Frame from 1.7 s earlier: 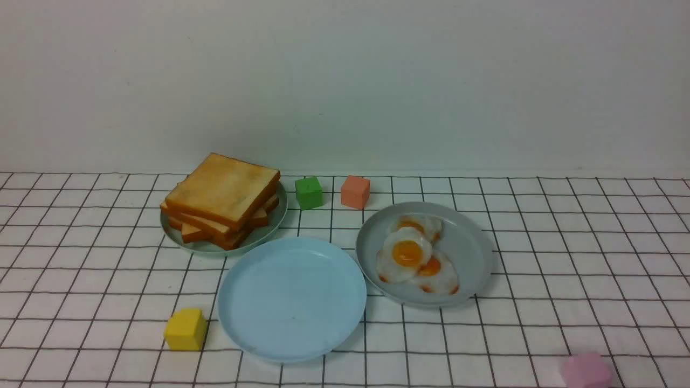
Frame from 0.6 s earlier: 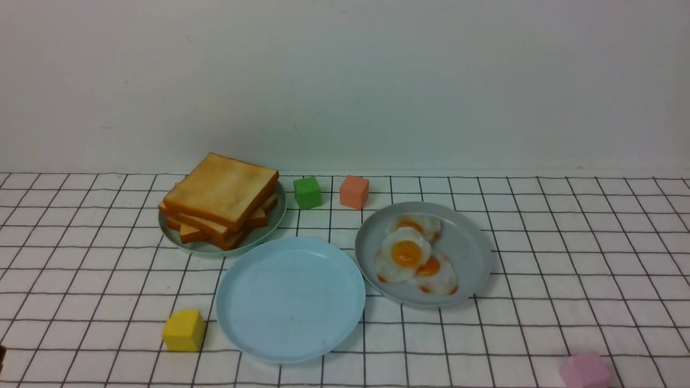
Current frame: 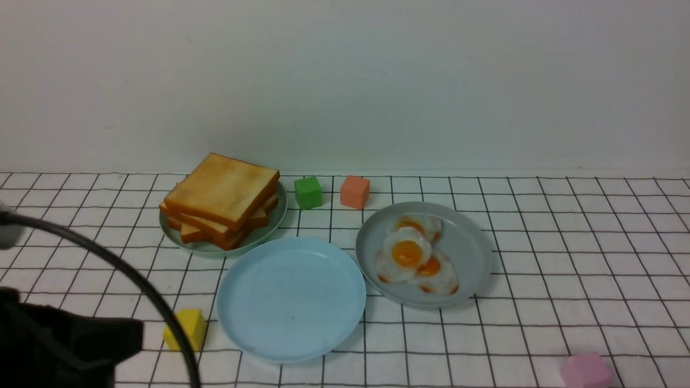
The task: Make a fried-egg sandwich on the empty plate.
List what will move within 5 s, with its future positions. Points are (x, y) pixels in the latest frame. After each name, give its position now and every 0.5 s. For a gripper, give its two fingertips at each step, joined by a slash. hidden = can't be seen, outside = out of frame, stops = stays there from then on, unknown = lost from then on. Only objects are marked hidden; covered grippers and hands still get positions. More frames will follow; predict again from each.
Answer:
toast slice: (222, 190) (222, 190) (222, 190) (222, 190) (225, 188) (238, 214) (261, 273) (284, 284) (287, 292) (289, 300) (290, 303)
robot's left gripper: (127, 334)/(127, 334) (203, 289)/(203, 289) (220, 187)/(220, 187) (238, 183)/(266, 194) (241, 196)/(257, 204) (259, 173)/(266, 178) (283, 281)/(290, 287) (301, 289)/(310, 297) (287, 251)/(321, 270) (157, 288)/(157, 288) (90, 373)/(90, 373)
robot's right gripper: outside outside outside outside outside outside outside outside outside (512, 263)/(527, 262) (426, 237)/(449, 240)

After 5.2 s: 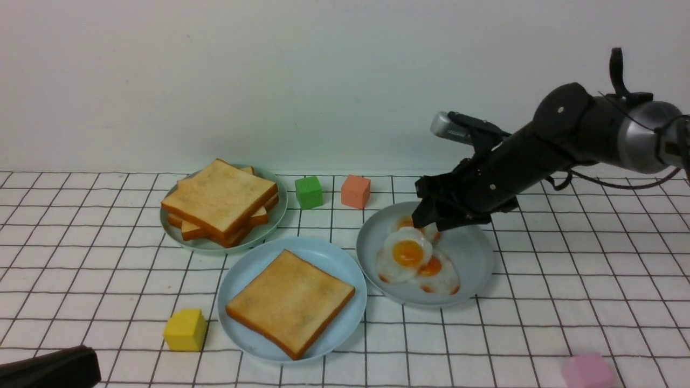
fried egg: (403, 254) (403, 254) (403, 254) (401, 254) (395, 212) (314, 256) (292, 292) (295, 299) stops
robot's left gripper: (90, 364)/(90, 364) (90, 363)/(90, 363) (90, 363)/(90, 363) (90, 363)/(90, 364) (87, 363)/(88, 363) (74, 354)/(75, 355) (73, 357)/(75, 358) outside (222, 251)/(222, 251) (234, 184)/(252, 191) (236, 199)/(264, 213)
robot's right gripper: (415, 222)/(437, 225) (401, 230)/(420, 222) (404, 236)/(419, 229) (413, 229)/(418, 226) (409, 176)/(414, 175) (305, 234)/(311, 235) (307, 262)/(326, 266) (433, 200)/(450, 196) (578, 248)/(580, 248) (602, 257)/(605, 255) (602, 260)/(607, 258)

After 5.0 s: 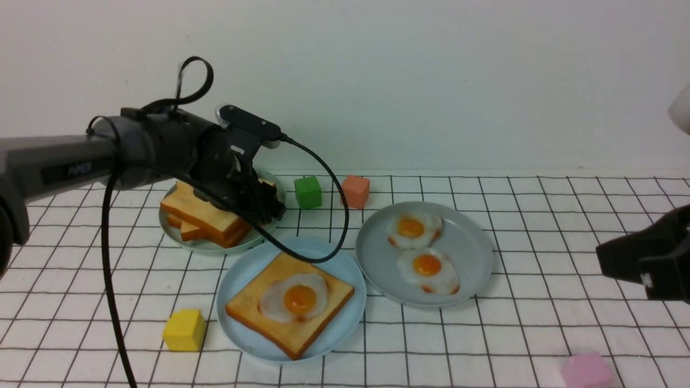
toast slice: (220, 198) (219, 198) (247, 227) (284, 270) (289, 289) stops
robot's left gripper: (236, 199)/(264, 213) (248, 204)/(249, 204) (253, 195)/(254, 196) (326, 279)/(326, 279) (317, 286)/(325, 293) (313, 272)/(341, 288) (191, 261)/(191, 261) (130, 375)/(130, 375) outside stops
robot's right gripper: (602, 260)/(607, 258) (603, 279)/(609, 276) (606, 280)/(614, 276) (610, 275)/(619, 272) (610, 279)/(621, 274) (619, 285)/(631, 280) outside outside outside outside outside

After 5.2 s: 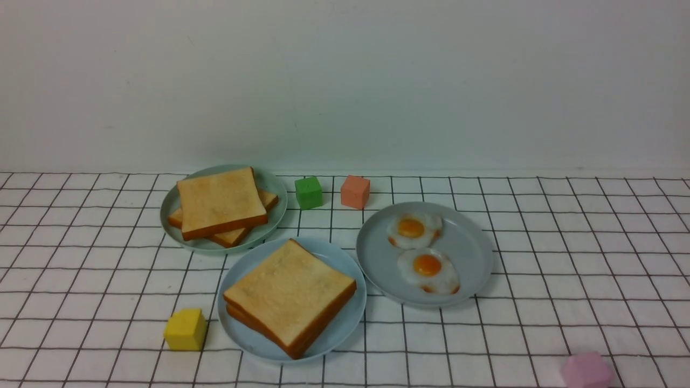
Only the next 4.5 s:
robot's left gripper: outside (93, 382)/(93, 382) outside outside stops

